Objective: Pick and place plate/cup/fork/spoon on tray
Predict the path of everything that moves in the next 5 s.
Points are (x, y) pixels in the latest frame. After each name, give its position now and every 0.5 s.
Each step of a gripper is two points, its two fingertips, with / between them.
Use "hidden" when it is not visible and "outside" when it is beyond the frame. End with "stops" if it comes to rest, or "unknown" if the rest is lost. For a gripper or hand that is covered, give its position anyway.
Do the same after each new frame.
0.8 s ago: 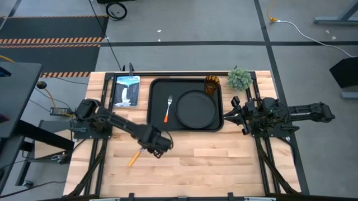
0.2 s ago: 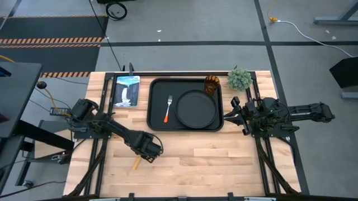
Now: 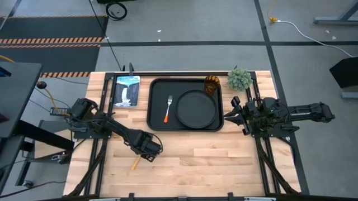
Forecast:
spoon with yellow-orange handle: (140, 155) (140, 155) (143, 153) (151, 129) (159, 106) stops
robot's left gripper: (139, 152)/(143, 155) (140, 153)/(142, 154) (144, 151)/(145, 152) (160, 114)/(161, 115) (160, 103)/(161, 103) (158, 104)/(162, 104) (163, 102)/(166, 105) (168, 104)/(169, 109) (158, 114)/(157, 119) (142, 122)/(140, 127) (135, 122)/(133, 127)
robot's right gripper: (225, 118)/(224, 116) (225, 118)/(224, 116) (225, 118)/(224, 116) (225, 117)/(224, 114) (225, 117)/(224, 114) (225, 117)/(224, 114) (229, 114)/(228, 111) (224, 112)/(224, 110) (224, 106)/(224, 104) (224, 102)/(225, 100) (225, 102)/(225, 100)

